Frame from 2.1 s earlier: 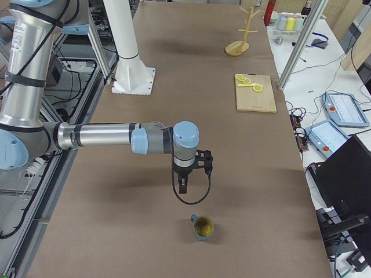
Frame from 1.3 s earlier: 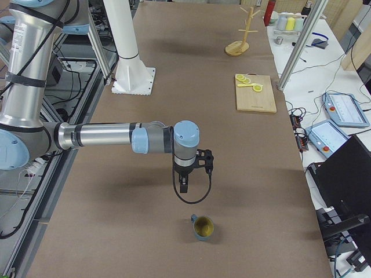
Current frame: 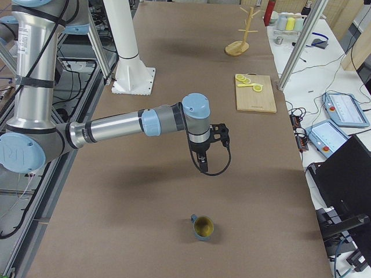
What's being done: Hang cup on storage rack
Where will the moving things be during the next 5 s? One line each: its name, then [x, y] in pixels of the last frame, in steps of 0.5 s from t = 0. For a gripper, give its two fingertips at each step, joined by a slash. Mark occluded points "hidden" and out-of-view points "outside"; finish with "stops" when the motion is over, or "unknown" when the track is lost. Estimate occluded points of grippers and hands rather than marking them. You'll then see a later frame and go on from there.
blue cup with yellow interior: [203, 228] [203, 228] [203, 228] [203, 228] [203, 228] [203, 228] [203, 228] [203, 228] [207, 226] [215, 222] [222, 218]
robot's right gripper: [199, 153]/[203, 172] [197, 159]/[201, 178] [199, 178]/[203, 197] [198, 196]/[202, 215] [200, 206]/[204, 223] [205, 213]/[207, 225] [206, 216]/[207, 222] [206, 216]/[207, 223] [205, 218]/[206, 224] [209, 218]/[209, 219] [221, 206]/[222, 206]

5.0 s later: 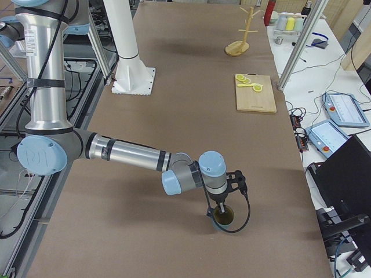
blue cup with yellow interior: [223, 218] [227, 190] [231, 162] [231, 135] [218, 113] [204, 91] [198, 79] stops
robot's right gripper: [222, 205]/[222, 206] [231, 175]/[231, 175] [235, 143]/[235, 143] [235, 118]/[235, 118] [224, 96]/[224, 96] [209, 84]/[209, 84] [205, 73]/[205, 73] [200, 69]/[200, 69] [201, 71]/[200, 71] [209, 70]/[203, 72] [218, 75]/[208, 80]

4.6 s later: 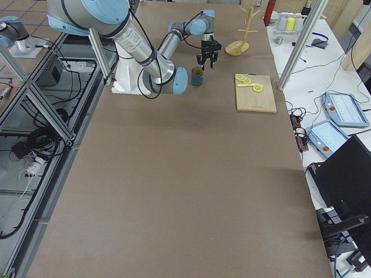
robot's left gripper: outside outside [214, 0]/[208, 4] [213, 10]/[206, 12] [212, 23]/[205, 25] [209, 37]/[201, 40] [204, 53]/[197, 58] [202, 66]/[195, 70] [202, 71]/[195, 74] [201, 73]/[197, 76] [201, 74]/[198, 76]
robot's right gripper: [213, 70]/[204, 72] [219, 77]/[210, 83] [226, 93]/[221, 102] [230, 114]/[230, 126] [226, 142]/[229, 157] [218, 166]/[222, 185] [213, 174]/[216, 195] stops

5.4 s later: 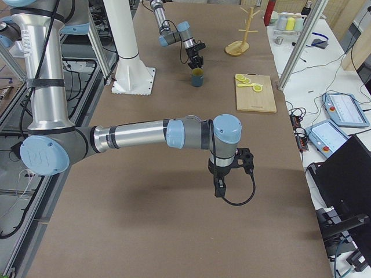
blue cup with yellow interior: [197, 78] [197, 78] [198, 75] [200, 72] [208, 65] [217, 56] [227, 46] [236, 37] [243, 32] [249, 28] [250, 25]
robot's left gripper: [201, 74]/[198, 76] [201, 75]/[199, 76] [200, 75]/[200, 75] [204, 72]/[203, 72] [210, 67]/[209, 67] [214, 62]/[214, 62] [220, 53]/[220, 53] [227, 44]/[227, 44] [233, 43]/[233, 42] [240, 36]/[241, 35] [242, 32]/[242, 32]
robot's right gripper: [215, 174]/[218, 194] [215, 173]/[218, 194] [216, 173]/[219, 194] [214, 174]/[217, 195] [209, 180]/[211, 201] [209, 187]/[212, 208] [209, 189]/[211, 210] [209, 189]/[212, 209] stops

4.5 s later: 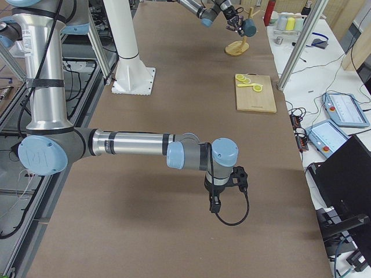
blue cup with yellow interior: [249, 28] [250, 26] [251, 23] [253, 21] [255, 18] [256, 17] [256, 16] [255, 18] [254, 20] stops
robot's left gripper: [240, 36]/[240, 36] [242, 33]/[242, 32] [242, 30]/[242, 30] [243, 30]/[244, 29] [245, 28]/[246, 27] [248, 25]/[248, 24] [247, 25]/[248, 25] [246, 27]/[246, 26] [245, 30]/[246, 29] [245, 31]/[245, 30] [241, 34]/[247, 26]

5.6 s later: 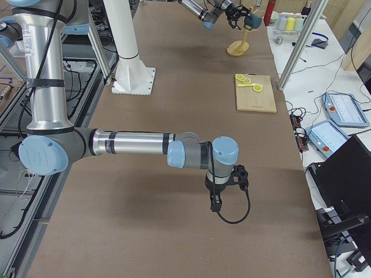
robot's left gripper: [240, 32]/[249, 22] [240, 26]/[250, 16] [232, 22]/[242, 12] [222, 19]/[231, 8] [215, 15]/[219, 5] [214, 11]/[213, 6] [217, 5]/[213, 6] outside outside outside/[215, 2] outside/[210, 4]
robot's right gripper: [210, 187]/[213, 208] [210, 188]/[213, 208] [209, 188]/[212, 209] [208, 189]/[211, 210] [206, 190]/[209, 211] [203, 192]/[206, 213] [201, 193]/[203, 214] stops

